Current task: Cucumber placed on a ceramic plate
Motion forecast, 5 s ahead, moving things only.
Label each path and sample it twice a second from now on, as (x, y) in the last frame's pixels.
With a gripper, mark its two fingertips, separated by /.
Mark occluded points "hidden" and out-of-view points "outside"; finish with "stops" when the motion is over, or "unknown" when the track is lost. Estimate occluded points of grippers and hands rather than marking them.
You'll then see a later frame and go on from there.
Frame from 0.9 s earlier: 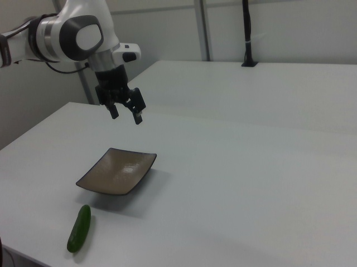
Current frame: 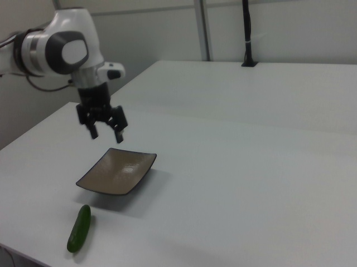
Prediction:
green cucumber: (80, 229) (80, 229) (79, 227) (79, 225) (79, 216) (80, 192) (93, 184) (108, 178) (118, 174) stops
gripper: (121, 141)/(98, 138) (96, 185)/(70, 184) (95, 214)/(68, 213) (90, 229)/(73, 229) (89, 218)/(77, 219) (90, 190)/(79, 190) (111, 169)/(101, 168) (123, 169)/(102, 165) (128, 148)/(108, 143) (133, 127)/(112, 122) (132, 129)/(111, 124)

